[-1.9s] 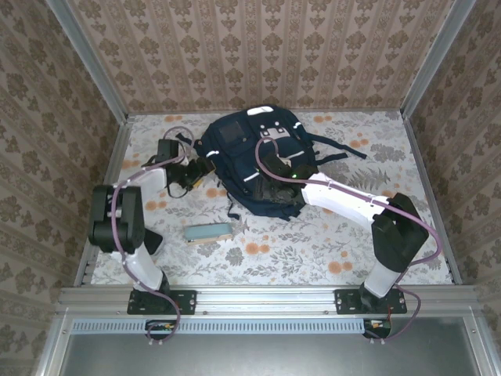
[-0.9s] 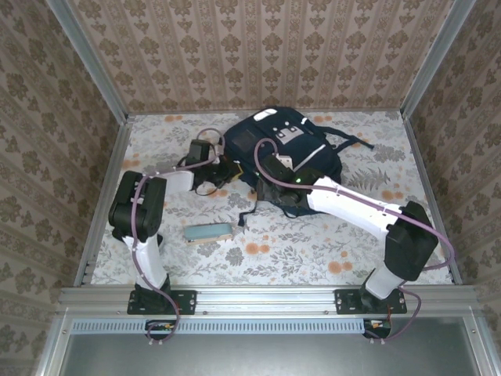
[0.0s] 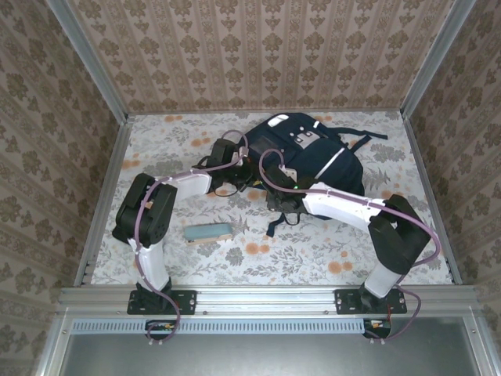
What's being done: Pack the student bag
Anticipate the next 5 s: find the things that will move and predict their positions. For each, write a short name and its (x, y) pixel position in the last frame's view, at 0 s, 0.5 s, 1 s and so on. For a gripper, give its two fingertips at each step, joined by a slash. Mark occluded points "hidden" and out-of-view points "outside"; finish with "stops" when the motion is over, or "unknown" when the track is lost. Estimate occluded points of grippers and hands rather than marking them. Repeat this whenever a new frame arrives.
navy blue backpack: (305, 161) (306, 161) (305, 159) (304, 158) (303, 157) (291, 157) (276, 161) (273, 161) stops
robot's left gripper: (266, 177)/(266, 177) (267, 174)/(267, 174) (268, 171)/(269, 171) (269, 167)/(269, 167) (265, 171)/(265, 171) (245, 161)/(245, 161) (217, 164)/(225, 155) (225, 184)/(232, 174) (231, 184)/(236, 176) (235, 186)/(235, 186) (229, 182)/(229, 182)
robot's right gripper: (275, 200)/(282, 201) (277, 191)/(285, 192) (283, 184)/(289, 185) (287, 180)/(289, 180) (293, 192)/(294, 192) (306, 205)/(307, 205) (269, 201)/(269, 201) (242, 195)/(242, 195) (241, 196)/(242, 196) (252, 204)/(252, 204) (292, 204)/(292, 204)

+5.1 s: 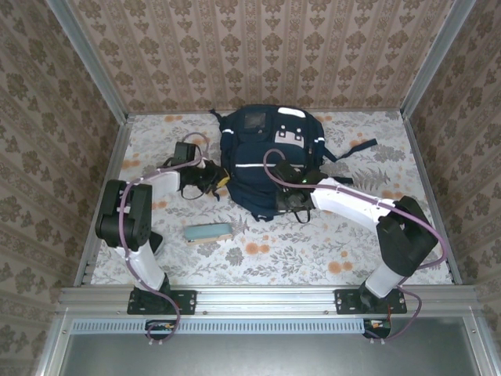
navy blue backpack: (271, 159) (262, 156) (260, 155) (261, 156) (264, 158) (266, 160) stops
robot's left gripper: (226, 179)/(228, 178) (199, 179)/(207, 168) (217, 190)/(223, 182) (222, 189)/(222, 188) (221, 187)/(221, 187) (230, 194)/(235, 190) (244, 179)/(261, 180) (274, 180)/(288, 194) (277, 180)/(286, 194) (282, 181)/(283, 182) (279, 178)/(280, 179)
robot's right gripper: (287, 204)/(288, 204) (236, 194)/(236, 194) (229, 197)/(230, 197) (245, 201)/(245, 201) (290, 195)/(290, 195) (306, 186)/(307, 186) (314, 175)/(333, 181) (327, 179)/(345, 191) (325, 179)/(340, 192) (316, 172)/(325, 180) (305, 153)/(311, 157)

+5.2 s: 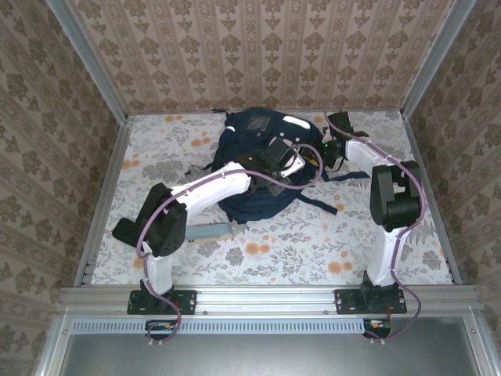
navy blue backpack: (268, 164) (267, 164) (266, 164) (269, 164) (270, 164) (271, 164) (273, 164) (276, 165) (278, 164) (280, 162) (282, 159)
robot's left gripper: (279, 178)/(280, 178) (279, 179)/(279, 180) (279, 180)/(280, 180) (279, 182)/(280, 182) (280, 182)/(280, 183) (280, 181)/(281, 182) (280, 181)/(280, 181) (269, 163)/(282, 172) (271, 158)/(283, 171) (285, 171)/(288, 175) (280, 171)/(281, 172)
robot's right gripper: (304, 156)/(309, 160) (306, 157)/(310, 160) (304, 160)/(307, 162) (308, 161)/(309, 161) (310, 162)/(313, 163) (310, 161)/(311, 161) (302, 170)/(303, 170) (305, 172)/(306, 172) (326, 151)/(327, 151) (326, 152)/(326, 153) (313, 168)/(313, 168)

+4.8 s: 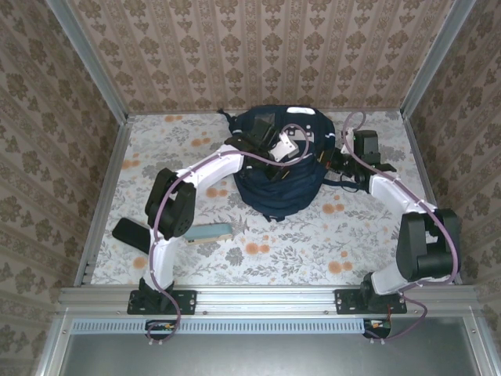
robot's left gripper: (284, 171)/(285, 172) (280, 168)/(281, 168) (281, 167)/(281, 168) (281, 166)/(281, 166) (281, 162)/(281, 162) (277, 161)/(281, 164) (259, 171)/(270, 173) (267, 180)/(278, 181) (275, 180)/(282, 182) (277, 180)/(282, 181) (276, 181)/(276, 181)
robot's right gripper: (320, 158)/(321, 158) (309, 175)/(310, 175) (300, 181)/(300, 181) (279, 186)/(280, 186) (301, 164)/(313, 175) (290, 158)/(296, 167) (288, 159)/(289, 161) stops

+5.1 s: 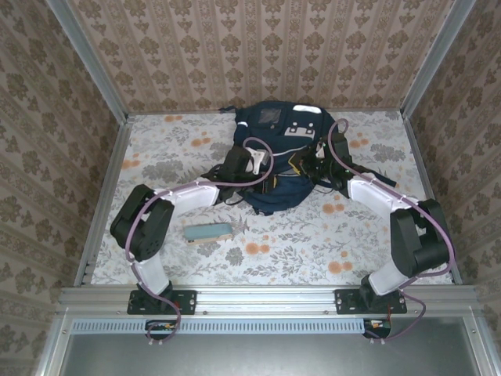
navy blue backpack: (283, 155) (296, 160) (301, 164) (301, 166) (307, 173) (301, 165) (297, 158) stops
black case with white trim: (138, 236) (138, 236) hidden (138, 236) (138, 236) (138, 236) (138, 236) (138, 236) (141, 232) (160, 211) (202, 180)
robot's left gripper: (273, 181)/(273, 181) (260, 181)/(260, 181) (281, 191)/(281, 191) (273, 188)/(273, 188) (252, 169)/(252, 169) (239, 165)/(250, 167) (184, 194)/(209, 188) (128, 236)/(150, 216) (132, 243)/(147, 223) (154, 215)/(164, 203) (200, 174)/(212, 165)
robot's right gripper: (290, 161)/(291, 163) (304, 166)/(305, 168) (284, 169)/(292, 181) (292, 178)/(293, 179) (309, 186)/(310, 187) (300, 176)/(301, 177) (272, 174)/(290, 185) (274, 178)/(295, 188) (273, 179)/(294, 189) (267, 181)/(289, 191) (224, 192)/(243, 195)

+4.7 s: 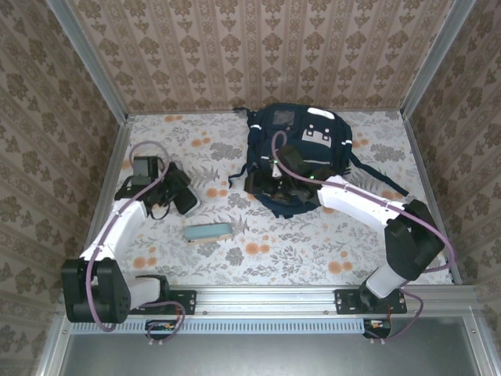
black case with white trim: (179, 190) (217, 173) (250, 165) (295, 158) (337, 158) (342, 166) (342, 169) (338, 171) (333, 174) (329, 177) (323, 176)
robot's left gripper: (174, 192)/(185, 181) (211, 176)/(223, 167) (212, 178)/(229, 164) (224, 169)/(245, 163) (277, 161)/(291, 178) (287, 166)/(294, 181) (289, 166)/(294, 177) (291, 167)/(293, 178) (292, 163)/(292, 164) (292, 141)/(292, 142) (296, 146)/(296, 146)
robot's right gripper: (247, 188)/(269, 193) (218, 190)/(233, 193) (230, 188)/(235, 189) (295, 171)/(300, 174) (335, 176)/(339, 180) (336, 180)/(340, 184) (334, 183)/(338, 187) (334, 184)/(338, 188) (334, 188)/(339, 193) (327, 191)/(331, 195) (319, 182)/(323, 186)

